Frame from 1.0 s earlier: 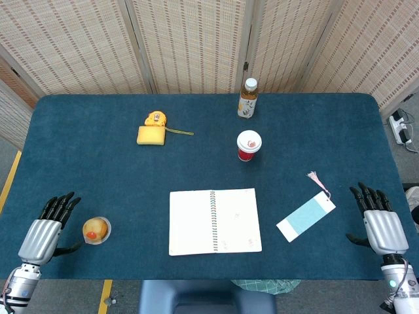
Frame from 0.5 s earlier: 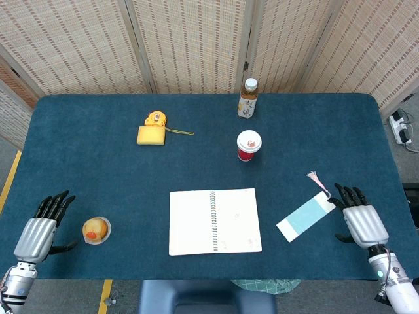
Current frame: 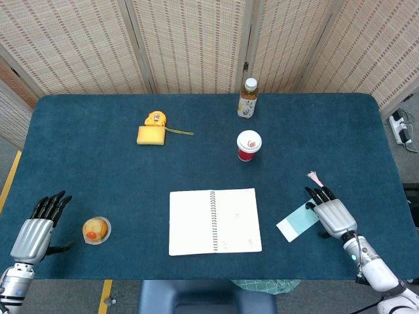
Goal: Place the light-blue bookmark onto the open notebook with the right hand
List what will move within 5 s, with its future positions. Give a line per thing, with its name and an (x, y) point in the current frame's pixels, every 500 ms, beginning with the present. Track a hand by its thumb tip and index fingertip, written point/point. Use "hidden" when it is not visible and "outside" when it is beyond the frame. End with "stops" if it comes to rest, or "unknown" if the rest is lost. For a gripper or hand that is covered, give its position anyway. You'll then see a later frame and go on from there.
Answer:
light-blue bookmark with pink tassel: (306, 217) (306, 217) (306, 217) (306, 217) (300, 212) (278, 206) (240, 211) (231, 218) (229, 220) stops
right robot hand: (318, 234)/(306, 205) (312, 231)/(299, 203) (310, 230)/(297, 203) (309, 229)/(297, 203) (303, 224)/(290, 200) (282, 215)/(267, 197) (240, 220)/(226, 210) (231, 225)/(217, 220) (230, 227)/(216, 223) (228, 226)/(214, 222) (226, 225)/(210, 220)

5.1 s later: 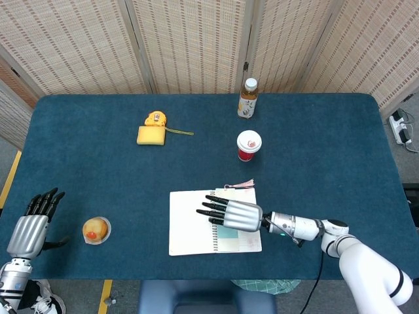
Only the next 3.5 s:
right robot hand: (226, 224)/(209, 220) (241, 210)/(220, 182) (235, 199)/(221, 168) (231, 200)/(219, 172) (228, 208)/(216, 183) (227, 211)/(216, 187) (232, 208)/(223, 179) (246, 198)/(241, 158)

